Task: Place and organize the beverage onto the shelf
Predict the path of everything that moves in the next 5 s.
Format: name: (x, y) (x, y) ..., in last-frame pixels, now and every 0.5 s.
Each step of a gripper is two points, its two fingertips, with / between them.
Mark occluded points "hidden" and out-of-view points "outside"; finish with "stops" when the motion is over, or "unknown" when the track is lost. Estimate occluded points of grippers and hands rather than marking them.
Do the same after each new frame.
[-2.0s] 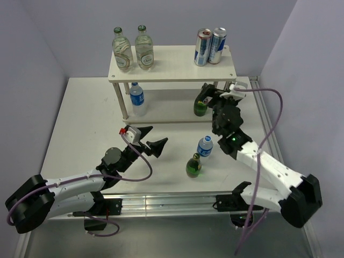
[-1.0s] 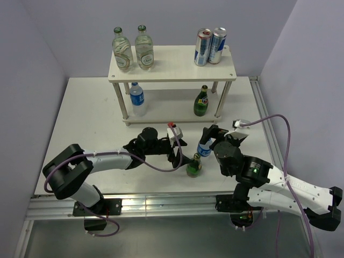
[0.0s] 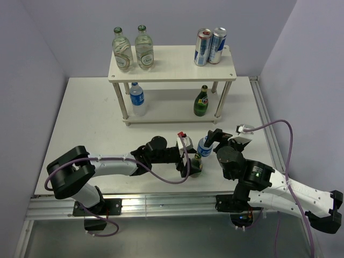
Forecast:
green glass bottle with red label: (195, 166) (196, 166) (195, 166) (187, 153) (183, 125) (187, 110) (189, 106) stops
robot's left gripper: (196, 153)/(201, 170) (201, 152)/(205, 162) (203, 153)/(205, 158) (194, 142)/(197, 147) (187, 109)/(191, 113) (190, 95)/(194, 98) (193, 91)/(197, 94) (193, 87)/(198, 89) (186, 84)/(199, 90) (178, 88)/(195, 97) (177, 114)/(193, 129)

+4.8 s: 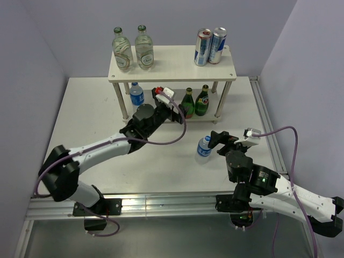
water bottle with blue label: (204, 149) (204, 149) (204, 149) (205, 148) (205, 146) (173, 131) (156, 114) (155, 108) (154, 103) (153, 99) (154, 99)
robot's left gripper: (173, 95)/(190, 106) (178, 157)/(187, 175) (193, 154)/(205, 169) (201, 144)/(215, 157) (206, 141)/(212, 147) (170, 129)/(179, 134) (150, 109)/(160, 111) (151, 104)/(161, 105) (149, 97)/(159, 98) (145, 94)/(164, 94) (147, 102)/(167, 102)

